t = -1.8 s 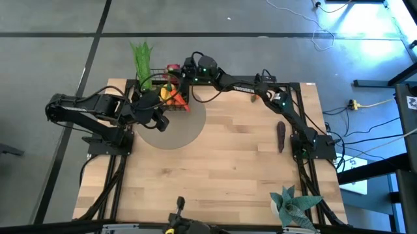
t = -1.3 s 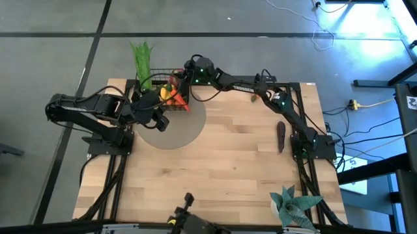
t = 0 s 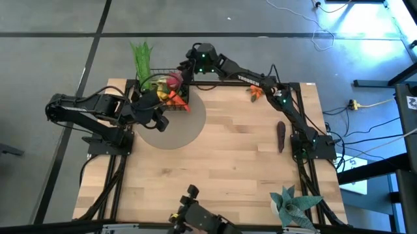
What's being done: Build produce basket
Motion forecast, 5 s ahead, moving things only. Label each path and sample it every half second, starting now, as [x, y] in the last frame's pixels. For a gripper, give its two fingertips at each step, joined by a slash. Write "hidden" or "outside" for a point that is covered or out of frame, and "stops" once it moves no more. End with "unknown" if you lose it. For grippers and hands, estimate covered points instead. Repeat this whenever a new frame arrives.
robot's right gripper: [177, 68]/[180, 64] [193, 62]/[196, 57] [229, 62]/[234, 57] [249, 80]/[254, 75] [249, 90]/[255, 87] [250, 91]/[256, 88] [250, 92]/[256, 90] [246, 96]/[252, 94] [253, 98]/[259, 96] [254, 92]/[260, 90] [256, 91]/[259, 90]

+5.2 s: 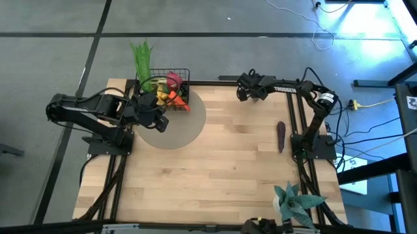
bunch of small oranges: [256, 92] [250, 95] [219, 105] [191, 99] [183, 87] [179, 79] [179, 86] [180, 88] [179, 92] stops
robot's right gripper: [257, 91]/[257, 91] [248, 99]/[248, 99] [227, 112]/[227, 112] [198, 99]/[198, 99] [189, 79]/[189, 79] [189, 81]/[189, 81] [188, 86]/[188, 86] [190, 89]/[190, 89] [188, 91]/[190, 89] [198, 90]/[200, 87] [230, 110]/[233, 108]

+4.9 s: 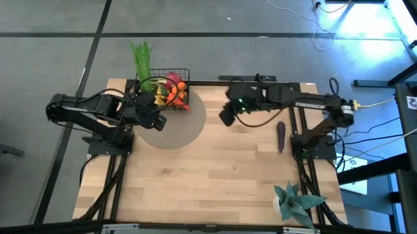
purple sweet potato: [281, 136] [281, 136] [281, 136] [281, 136] [281, 136] [281, 136] [280, 135] [254, 129] [218, 107] [185, 86] [164, 82]
robot's right gripper: [222, 107]/[225, 104] [261, 128]/[265, 127] [270, 139]/[271, 138] [278, 147]/[282, 144] [280, 146]/[285, 144] [280, 148]/[285, 146] [276, 150]/[281, 148] [263, 144]/[264, 143] [221, 124]/[222, 123] [185, 99]/[186, 99] [164, 95]/[164, 95]

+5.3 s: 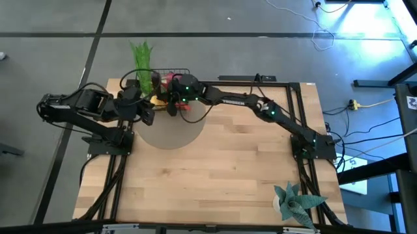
purple sweet potato: [156, 86] [155, 89] [154, 93] [153, 95] stops
robot's left gripper: [151, 102]/[155, 104] [151, 102]/[155, 104] [151, 102]/[155, 104] [151, 102]/[155, 104] [151, 102]/[155, 104] [151, 102]/[155, 104] [149, 102]/[152, 103] [145, 103]/[146, 104] [134, 104]/[134, 104] [134, 111]/[134, 111] [132, 111]/[132, 111]
robot's right gripper: [158, 97]/[158, 96] [158, 98]/[158, 98] [160, 101]/[160, 97] [160, 98]/[161, 94] [161, 99]/[161, 96] [162, 102]/[163, 96] [163, 98]/[164, 92] [180, 97]/[181, 96] [213, 100]/[213, 100] [249, 97]/[249, 97] [276, 99]/[276, 99]

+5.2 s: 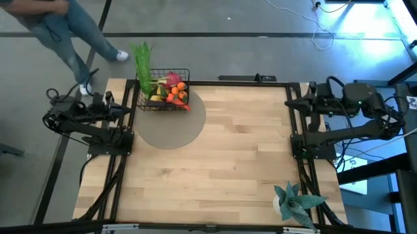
robot's left gripper: [132, 110]/[132, 110] [139, 112]/[139, 112] [151, 119]/[151, 119] [161, 127]/[161, 127] [164, 132]/[164, 132] [164, 134]/[164, 134] stops
robot's right gripper: [283, 103]/[283, 103] [294, 112]/[294, 112] [297, 115]/[297, 115] [280, 123]/[280, 123] [266, 133]/[266, 133] [262, 137]/[262, 137] stops

